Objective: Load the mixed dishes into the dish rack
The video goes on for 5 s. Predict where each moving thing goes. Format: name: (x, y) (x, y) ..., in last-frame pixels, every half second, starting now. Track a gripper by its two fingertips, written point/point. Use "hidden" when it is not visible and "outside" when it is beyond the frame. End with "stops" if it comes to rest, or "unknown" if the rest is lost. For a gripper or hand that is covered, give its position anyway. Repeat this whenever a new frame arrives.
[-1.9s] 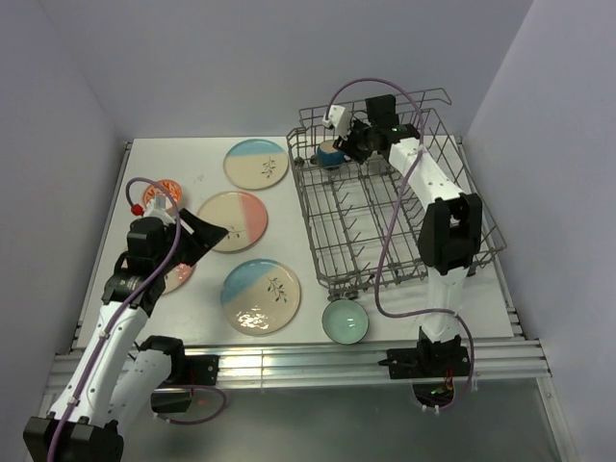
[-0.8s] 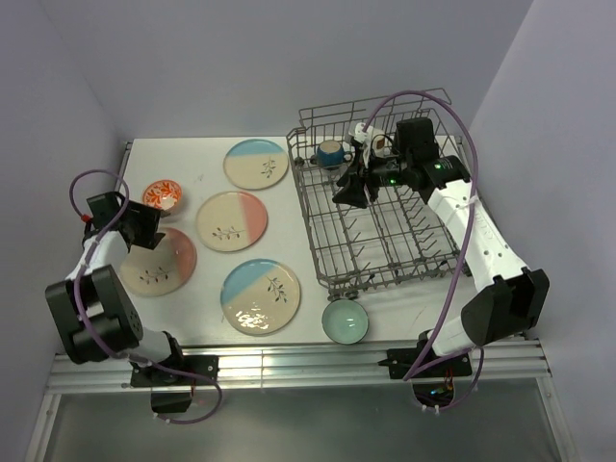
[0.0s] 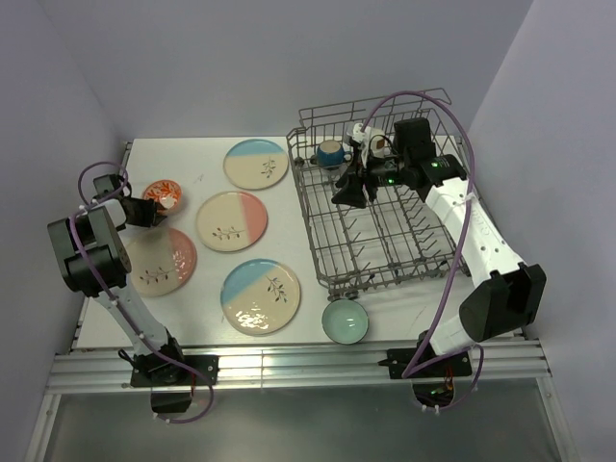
orange patterned bowl: (163, 197) (165, 191) (197, 176) (246, 200) (267, 218) (275, 233) (280, 240) (282, 240) (289, 232) (302, 215) (341, 158)
robot's left gripper: (165, 216)/(166, 210) (170, 208)/(170, 205) (204, 194)/(204, 192) (254, 224)/(255, 221) (269, 243)/(269, 240) (276, 254)/(277, 251) (281, 260)/(282, 257) (283, 261)/(285, 258) (279, 265)/(285, 250) (255, 244)/(263, 229) (239, 245)/(247, 236)
robot's right gripper: (331, 200)/(335, 185) (335, 208)/(337, 188) (335, 224)/(326, 185) (308, 223)/(296, 190) (298, 230)/(282, 203) (295, 249)/(273, 228) (288, 248)/(269, 233) (294, 249)/(277, 236) (295, 253)/(278, 239) (306, 245)/(291, 227) (347, 177)/(344, 153)

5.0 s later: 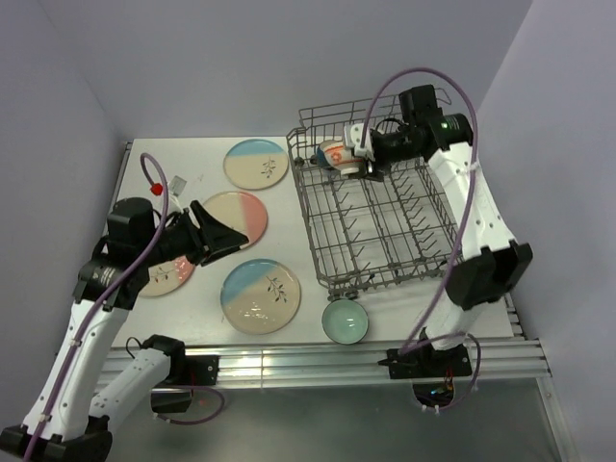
orange patterned bowl: (342, 157) (349, 168) (354, 189) (356, 194) (355, 194) (354, 194) (354, 195) (354, 194) (353, 193) (353, 196) (354, 204)
robot's left gripper: (239, 245)/(247, 236) (241, 243)/(249, 235) (242, 247)/(250, 240) (243, 249)/(251, 241) (243, 251)/(251, 244) (243, 252)/(251, 245) stops
robot's right gripper: (347, 177)/(344, 153) (357, 188)/(354, 169) (366, 208)/(360, 191) (369, 211)/(362, 194) (367, 211)/(361, 194) (367, 212)/(361, 196) (368, 216)/(360, 194) (368, 217)/(360, 192) (366, 216)/(358, 190) (363, 217)/(356, 191) (357, 215)/(349, 191)

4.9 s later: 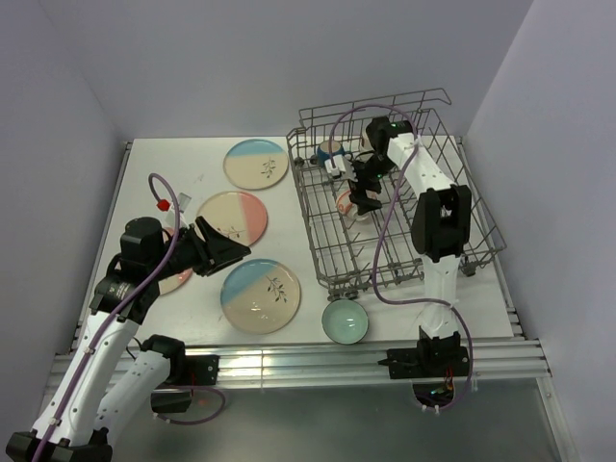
pale green bowl: (346, 321) (346, 321) (346, 321) (346, 321) (347, 320) (343, 320) (334, 324) (316, 311) (308, 292) (307, 286) (305, 282)
robot's left gripper: (241, 255)/(249, 249) (241, 255)/(249, 248) (271, 281)/(280, 277) (307, 330)/(316, 329) (321, 325)/(333, 322) (324, 324)/(327, 323) (315, 326)/(315, 326) (294, 325)/(294, 325) (295, 295)/(295, 295) (292, 286)/(292, 286) (296, 281)/(296, 281)
robot's right gripper: (358, 215)/(350, 190) (353, 199)/(347, 172) (348, 208)/(350, 173) (338, 223)/(343, 191) (338, 226)/(345, 194) (339, 229)/(345, 197) (338, 230)/(344, 198) (345, 239)/(342, 201) (338, 256)/(316, 221) (337, 277)/(308, 252) (326, 295)/(297, 271)

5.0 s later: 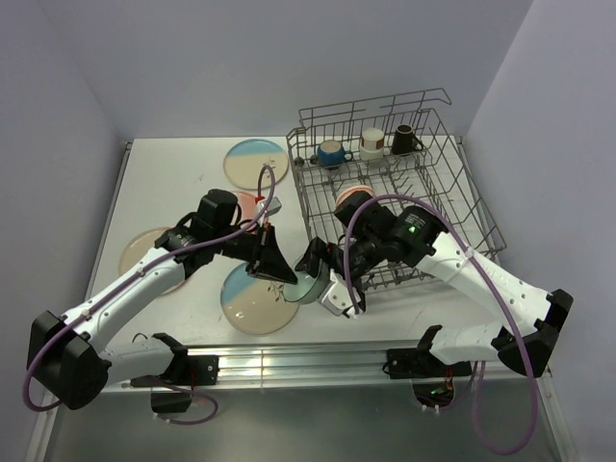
pale green bowl: (305, 282) (303, 280) (305, 275) (313, 258) (344, 209) (354, 210) (358, 217) (360, 220) (362, 226) stops
robot's left gripper: (296, 280)/(296, 280) (296, 277)/(296, 277) (289, 277)/(293, 274) (265, 234)/(272, 232) (255, 249)/(263, 249) (254, 258)/(261, 257) (253, 264)/(261, 263) (253, 265)/(260, 264) (252, 265)/(259, 264) (252, 265)/(259, 264) (230, 253)/(253, 246)
robot's right gripper: (324, 294)/(296, 271) (313, 288)/(294, 270) (316, 283)/(300, 267) (323, 275)/(308, 256) (345, 223)/(343, 200) (367, 233)/(362, 214) (375, 236)/(369, 218) (377, 239)/(371, 222) (375, 242)/(368, 224) (375, 242)/(367, 219) (371, 215)/(366, 183)

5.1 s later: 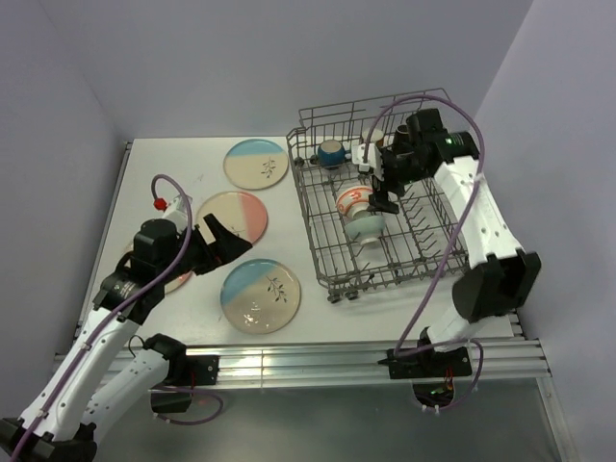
pink and cream plate: (232, 221) (232, 221) (232, 221) (236, 219) (234, 225) (234, 226) (235, 227) (234, 229) (234, 229) (259, 181) (346, 151)
robot's left gripper: (227, 254)/(250, 244) (216, 260)/(223, 243) (220, 256)/(223, 246) (223, 245)/(223, 245) (219, 249)/(219, 249) (218, 249)/(218, 249) (218, 247)/(218, 247) (215, 239)/(215, 237) (185, 241)/(193, 216) (154, 252)/(168, 228) (157, 255)/(174, 235)
robot's right gripper: (367, 210)/(365, 176) (332, 223)/(334, 194) (325, 224)/(326, 195) (305, 243)/(299, 211) (256, 262)/(246, 233) (242, 259)/(239, 232) (243, 254)/(242, 231) (238, 233)/(238, 229) (235, 233)/(235, 230) (234, 209)/(233, 205) (341, 140)/(342, 135)

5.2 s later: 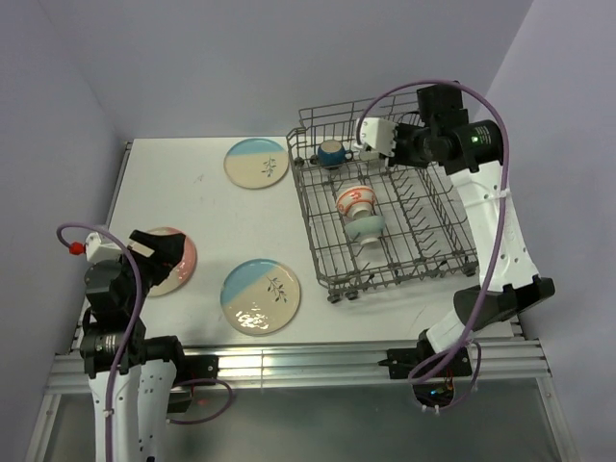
pink and cream plate: (409, 149) (424, 171) (425, 179) stops
blue and cream plate: (256, 164) (256, 164) (256, 164) (256, 164) (256, 164) (256, 164) (256, 164) (256, 164) (256, 164) (254, 167) (239, 186)
robot's left gripper: (163, 252)/(181, 234) (170, 250)/(188, 233) (170, 250)/(189, 233) (171, 249)/(189, 232) (171, 249)/(189, 232) (175, 248)/(193, 231) (190, 237)/(203, 220) (221, 193)/(226, 180) (231, 195)/(237, 184) (235, 184)/(235, 184) (215, 214)/(215, 214)
robot's right gripper: (400, 152)/(401, 147) (439, 175)/(438, 171) (441, 174)/(439, 171) (436, 174)/(434, 170) (430, 177)/(428, 174) (436, 181)/(428, 165) (439, 173)/(429, 147) (335, 178)/(347, 152) (306, 177)/(318, 154) (302, 179)/(314, 156) (289, 231)/(283, 200)

